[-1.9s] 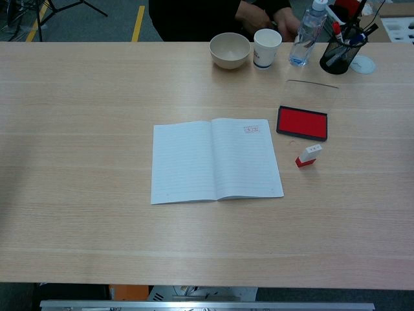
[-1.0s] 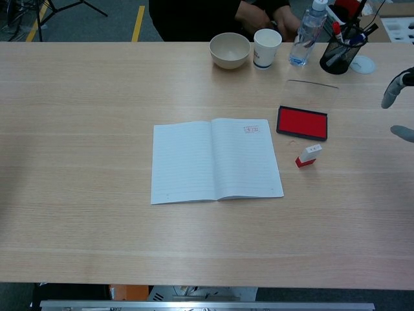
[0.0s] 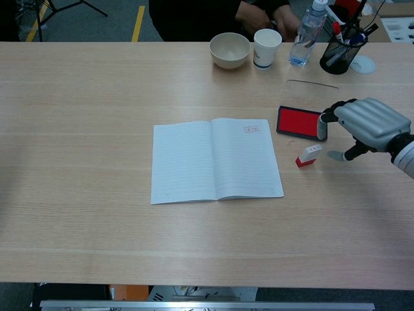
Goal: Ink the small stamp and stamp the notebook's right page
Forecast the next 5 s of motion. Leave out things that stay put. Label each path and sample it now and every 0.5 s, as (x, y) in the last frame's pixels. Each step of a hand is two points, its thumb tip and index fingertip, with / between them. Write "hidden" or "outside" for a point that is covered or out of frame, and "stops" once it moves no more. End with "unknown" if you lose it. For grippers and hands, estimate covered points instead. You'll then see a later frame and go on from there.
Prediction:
small white and red stamp: (309, 156) (309, 156) (309, 156) (308, 156) (314, 140) (326, 120) (318, 123) (315, 124) stops
robot hand: (329, 154)/(322, 139) (320, 155)/(312, 140) (313, 157)/(308, 145) (311, 156)/(310, 147) (318, 142)/(317, 133) (330, 121)/(329, 111) (323, 123)/(322, 114) (319, 124)/(318, 115) stops

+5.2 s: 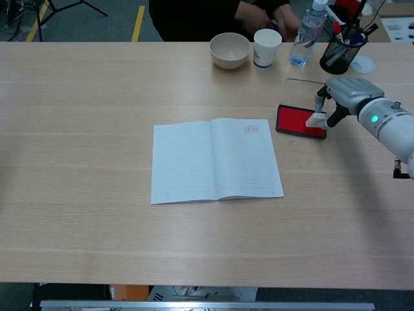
small white and red stamp: (314, 122) (314, 122) (313, 115) (287, 121) (266, 134) (260, 138) (257, 140) (258, 141) (259, 141) (266, 134) (289, 135)
robot hand: (318, 122)/(318, 114) (317, 123)/(317, 115) (318, 116)/(316, 106) (291, 122)/(290, 112) (270, 135)/(268, 125) (264, 138)/(262, 129) (261, 140)/(259, 131) (261, 141)/(259, 132) (261, 141)/(260, 132) (269, 136)/(268, 125) (293, 137)/(292, 126)

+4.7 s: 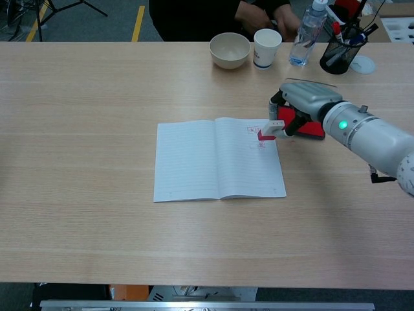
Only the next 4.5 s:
small white and red stamp: (271, 130) (301, 137) (307, 143) (312, 147) stops
robot hand: (274, 133)/(273, 122) (305, 140)/(305, 128) (310, 145)/(310, 134) (314, 150)/(314, 139) (315, 148)/(314, 137) (315, 148)/(313, 137) (314, 148)/(311, 138) (315, 149)/(311, 138) (318, 145)/(313, 133) (322, 141)/(314, 128)
human hand on the right: (285, 36)/(292, 40) (285, 36)/(292, 40) (285, 36)/(292, 40) (285, 36)/(292, 40) (285, 36)/(292, 40) (285, 36)/(292, 40) (285, 36)/(292, 40) (286, 34)/(293, 38) (281, 29)/(287, 33) (272, 25)/(278, 27)

